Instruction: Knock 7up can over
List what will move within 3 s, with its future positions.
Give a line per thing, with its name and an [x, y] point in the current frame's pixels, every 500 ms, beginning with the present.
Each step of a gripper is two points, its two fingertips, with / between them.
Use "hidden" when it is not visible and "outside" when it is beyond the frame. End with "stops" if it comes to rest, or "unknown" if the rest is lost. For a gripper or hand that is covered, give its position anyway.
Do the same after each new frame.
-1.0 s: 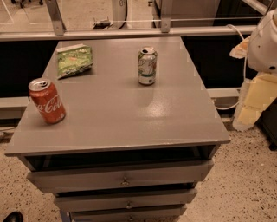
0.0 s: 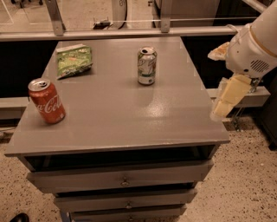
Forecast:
silver and green 7up can: [147, 66] [147, 66] [147, 66] [147, 66] [145, 67] [141, 68] [137, 69]
robot gripper with yellow fingers: [209, 55]/[215, 118] [195, 51]/[193, 103] [181, 51]/[174, 94] [167, 54]/[157, 88] [156, 52]/[148, 84] [148, 47]/[143, 82] [140, 42]/[137, 79]

